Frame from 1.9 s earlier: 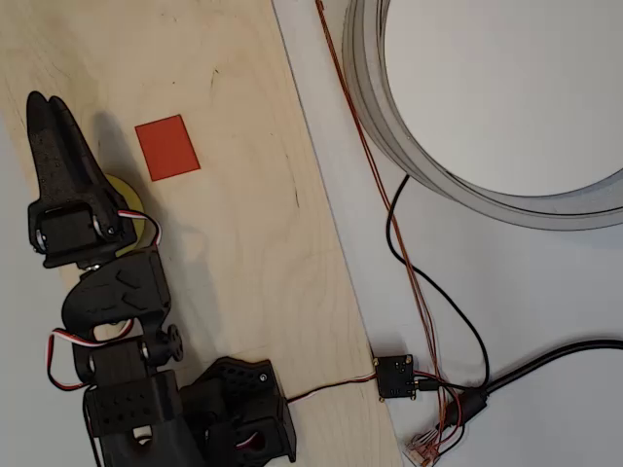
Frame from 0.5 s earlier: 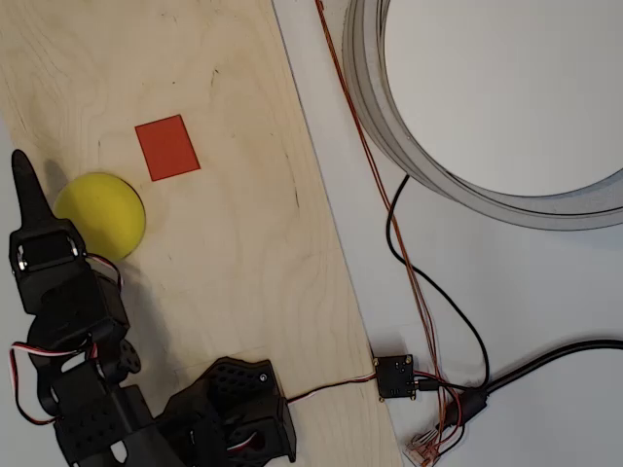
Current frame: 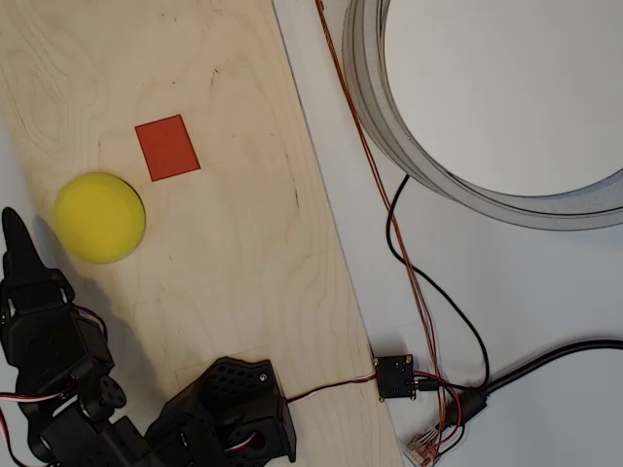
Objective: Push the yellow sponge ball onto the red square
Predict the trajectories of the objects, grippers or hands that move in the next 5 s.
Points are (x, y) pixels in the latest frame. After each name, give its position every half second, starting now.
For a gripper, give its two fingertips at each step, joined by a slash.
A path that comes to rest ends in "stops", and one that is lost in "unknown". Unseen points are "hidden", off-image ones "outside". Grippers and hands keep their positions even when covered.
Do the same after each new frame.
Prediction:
yellow sponge ball: (99, 218) (99, 218) (99, 218) (99, 217) (97, 215) (111, 188) (128, 166) (137, 156) (145, 146) (152, 142) (153, 146)
gripper: (6, 249)/(6, 213) (48, 261)/(51, 225) (60, 256)/(63, 221) (59, 243)/(62, 208) (68, 231)/(73, 197) (83, 204)/(89, 173) (98, 183)/(107, 153) (111, 168)/(122, 138) (132, 146)/(143, 117) (138, 150)/(151, 121) (135, 163)/(149, 134)

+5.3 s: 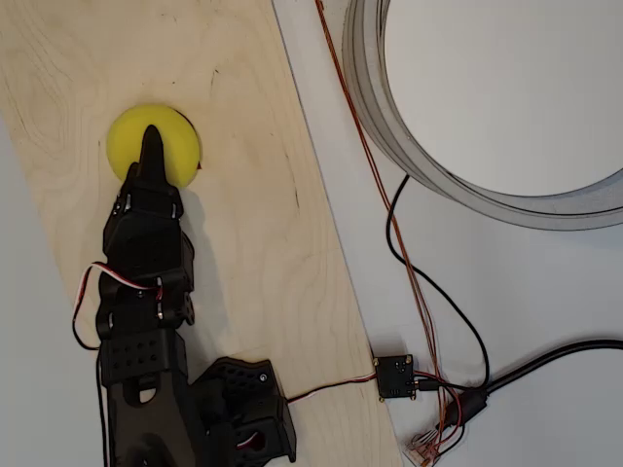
gripper: (138, 159)/(152, 131) (152, 148)/(164, 118) (111, 154)/(123, 124) (110, 159)/(122, 128) (112, 159)/(125, 128) (117, 158)/(130, 128) (89, 149)/(98, 118) (66, 95)/(53, 73) (67, 84)/(47, 69) (76, 75)/(76, 75) (53, 82)/(15, 73)

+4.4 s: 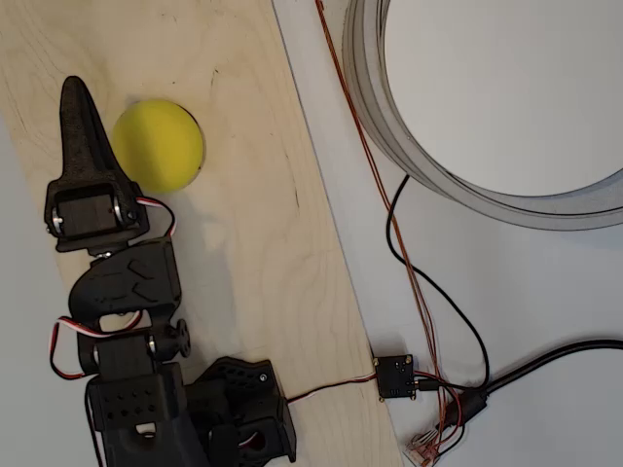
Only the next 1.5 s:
gripper: (73, 76)/(73, 76) (60, 81)/(21, 70) (85, 73)/(85, 73) (63, 93)/(23, 92)

